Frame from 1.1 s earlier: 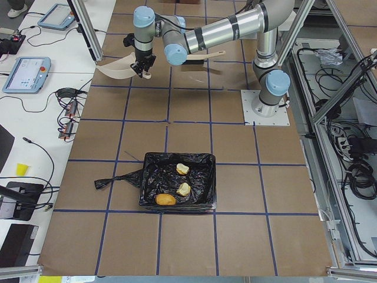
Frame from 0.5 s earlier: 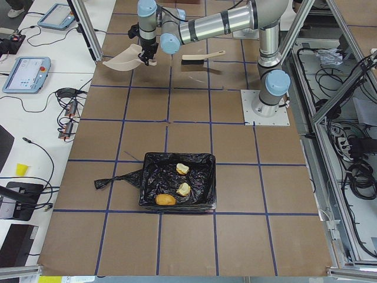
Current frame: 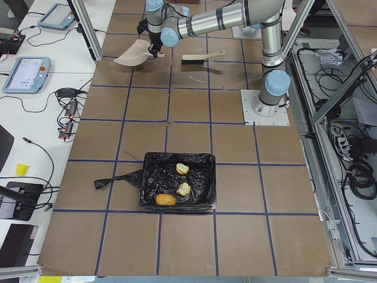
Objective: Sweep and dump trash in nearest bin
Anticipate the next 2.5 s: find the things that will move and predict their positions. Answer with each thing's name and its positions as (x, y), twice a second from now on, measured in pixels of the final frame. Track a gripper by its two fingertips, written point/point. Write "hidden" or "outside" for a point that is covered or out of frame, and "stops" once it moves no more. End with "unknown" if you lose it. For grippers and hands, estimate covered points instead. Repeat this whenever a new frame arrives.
beige dustpan: (135, 54) (140, 54) (144, 54) stops
robot's left gripper: (158, 57)/(160, 53) (162, 55)/(163, 52) (166, 55)/(167, 51) (164, 54)/(168, 46) (163, 53)/(166, 42) (180, 42)/(182, 31)

